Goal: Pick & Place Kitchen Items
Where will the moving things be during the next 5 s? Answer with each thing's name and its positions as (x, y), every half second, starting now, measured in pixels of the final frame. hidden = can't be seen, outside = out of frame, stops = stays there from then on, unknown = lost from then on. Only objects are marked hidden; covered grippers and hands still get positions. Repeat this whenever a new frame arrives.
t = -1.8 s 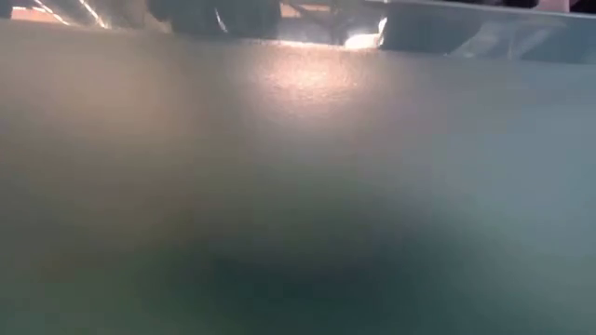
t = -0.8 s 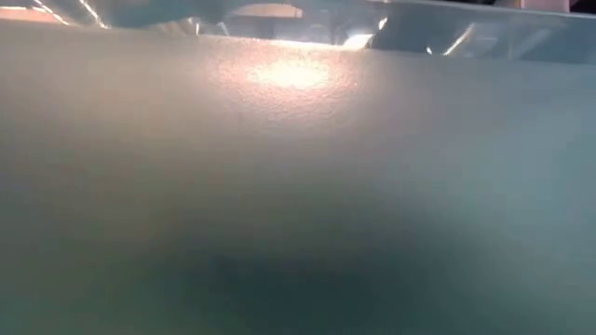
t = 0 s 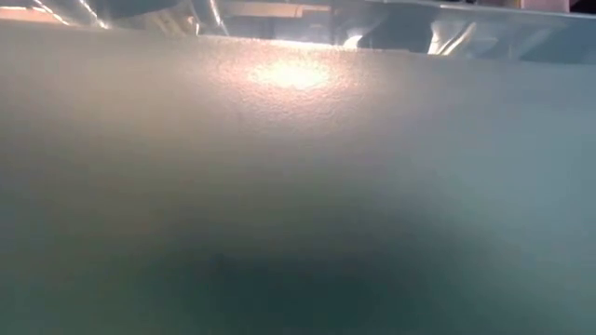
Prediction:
teal dish: hidden (298, 23) (314, 163) (328, 280) (335, 302) stops

